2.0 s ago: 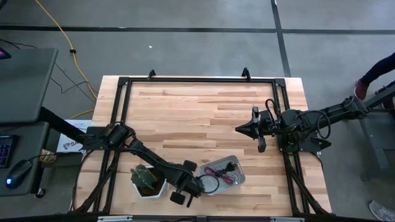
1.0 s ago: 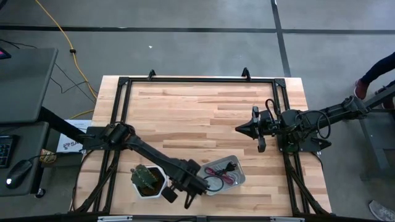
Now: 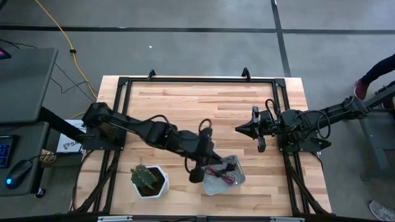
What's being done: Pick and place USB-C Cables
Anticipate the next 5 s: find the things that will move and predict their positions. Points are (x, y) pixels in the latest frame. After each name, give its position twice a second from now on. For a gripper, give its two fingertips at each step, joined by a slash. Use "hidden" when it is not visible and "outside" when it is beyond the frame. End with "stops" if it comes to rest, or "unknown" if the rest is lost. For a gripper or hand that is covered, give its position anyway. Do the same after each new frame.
gray coiled cable: (218, 165) (216, 152) (215, 146) (215, 142) (217, 141) (225, 154) (234, 167) (230, 171) (226, 174) (223, 176) (221, 176)
robot's left gripper: (222, 162)/(222, 162) (218, 151)/(218, 151) (219, 146)/(219, 146) (218, 138)/(218, 138) (218, 141)/(218, 141) (219, 150)/(219, 150) (229, 169)/(229, 169) (220, 176)/(220, 176) (214, 176)/(214, 176) (211, 176)/(211, 176) (212, 172)/(212, 178)
robot's right gripper: (235, 129)/(235, 129) (236, 131)/(236, 131) (237, 130)/(237, 130) (239, 133)/(239, 133) (239, 134)/(239, 134) (248, 125)/(248, 125) (265, 110)/(265, 110) (258, 114)/(258, 114) stops

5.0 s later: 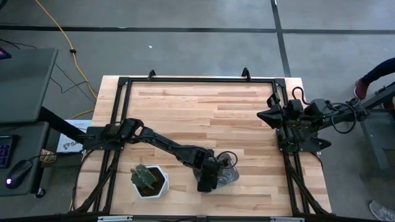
robot's left gripper: (212, 172)/(212, 178) (219, 169)/(218, 179) (223, 157)/(223, 168) (204, 109)/(205, 123) (176, 100)/(175, 111) (168, 100)/(166, 111) (166, 100)/(164, 111) (147, 98)/(147, 99) (150, 108)/(150, 108) (156, 120)/(156, 120) (155, 127)/(155, 127)
robot's right gripper: (257, 114)/(257, 114) (257, 114)/(257, 114) (258, 116)/(258, 116) (258, 116)/(258, 116) (257, 117)/(257, 117) (257, 119)/(257, 119) (256, 120)/(256, 120) (256, 120)/(256, 120) stops

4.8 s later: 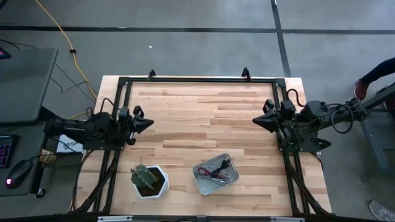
robot's right gripper: (253, 120)/(253, 120) (255, 120)/(255, 120) (259, 109)/(259, 109) (258, 108)/(258, 108) (261, 117)/(261, 117) (252, 123)/(252, 123) (247, 125)/(247, 125) stops

